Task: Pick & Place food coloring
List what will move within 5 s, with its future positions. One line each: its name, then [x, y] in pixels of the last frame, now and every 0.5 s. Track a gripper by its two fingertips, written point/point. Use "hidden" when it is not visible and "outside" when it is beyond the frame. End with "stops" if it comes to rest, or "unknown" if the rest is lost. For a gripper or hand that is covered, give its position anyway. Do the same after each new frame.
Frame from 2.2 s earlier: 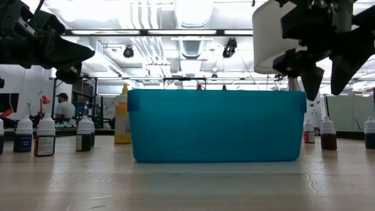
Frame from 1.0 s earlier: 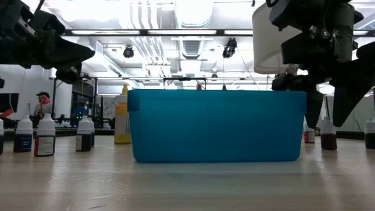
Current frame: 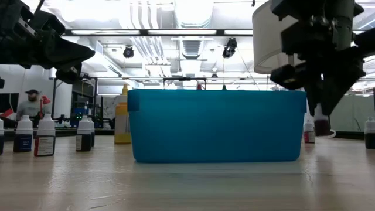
brown food coloring bottle: [321, 120] [290, 90] [260, 60] [248, 75] [237, 89] hidden hidden [227, 79] hidden hidden hidden
robot's right gripper: [322, 114]/[317, 114] [294, 66]/[290, 67] [262, 54]/[258, 55] [241, 60]/[237, 61] [239, 79]/[236, 80] [242, 87]/[239, 88] [247, 92]/[243, 92] [238, 74]/[235, 76] [237, 76]/[234, 78] [238, 107]/[235, 108] [236, 114]/[233, 115]

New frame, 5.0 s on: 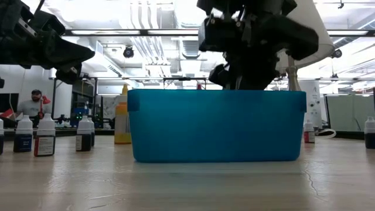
robot's right gripper: [236, 116]/[233, 116] [237, 123]/[234, 124] [232, 123]/[230, 123] [234, 124]/[228, 124] [236, 109]/[231, 111] [249, 83]/[243, 86] [266, 97]/[258, 99] [264, 107]/[253, 109] [265, 116]/[253, 117] [269, 121]/[255, 122] [266, 126]/[254, 127]

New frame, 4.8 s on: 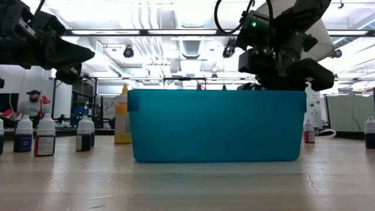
dark food coloring bottle: hidden hidden hidden [264, 91] [243, 89] [220, 86] hidden hidden hidden hidden hidden
robot's right gripper: [267, 126]/[254, 126] [265, 126]/[255, 127] [262, 125]/[260, 125] [264, 85]/[262, 86] [239, 61]/[238, 62] [213, 61]/[212, 62] [206, 89]/[205, 91] [205, 110]/[204, 110] [201, 109]/[200, 110] [202, 114]/[200, 115] [203, 118]/[202, 118]

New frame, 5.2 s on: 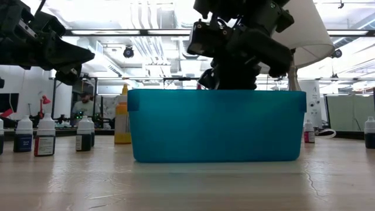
robot's right gripper: [207, 121]/[206, 121] [207, 121]/[206, 121] [208, 120]/[204, 120] [212, 63]/[207, 68] [246, 72]/[243, 76] [273, 87]/[272, 90] [287, 76]/[286, 81] [302, 75]/[303, 81] [303, 92]/[307, 95] [300, 104]/[305, 106] [303, 116]/[308, 118]

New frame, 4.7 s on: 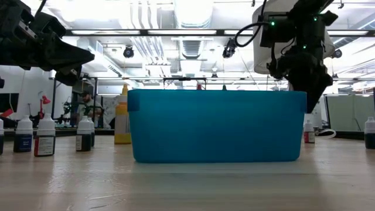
pink-labeled food coloring bottle: [309, 132] [309, 132] [309, 132] [309, 132] [309, 132] [309, 130] [304, 116] [283, 71] [253, 61] [225, 60] hidden
robot's right gripper: [302, 111]/[307, 112] [301, 120]/[306, 122] [305, 126]/[310, 127] [307, 129]/[311, 129] [307, 132]/[311, 133] [308, 132]/[310, 133] [306, 114]/[306, 115] [286, 62]/[285, 64] [256, 59]/[255, 62] [228, 60]/[226, 63] [204, 66]/[202, 69]

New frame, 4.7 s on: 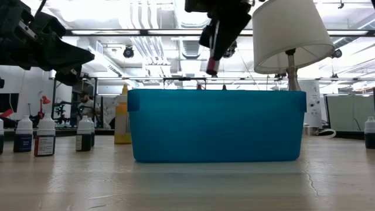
pink-labeled food coloring bottle: [214, 61] hidden hidden hidden hidden hidden [181, 92] hidden hidden hidden hidden
robot's right gripper: [218, 58]/[216, 61] [198, 76]/[197, 78] [197, 95]/[196, 97] [191, 102]/[190, 104] [195, 112]/[194, 114] [190, 91]/[189, 93] [189, 87]/[189, 89] [180, 101]/[179, 103] [181, 116]/[181, 118] [187, 119]/[185, 120] [189, 128]/[188, 128]

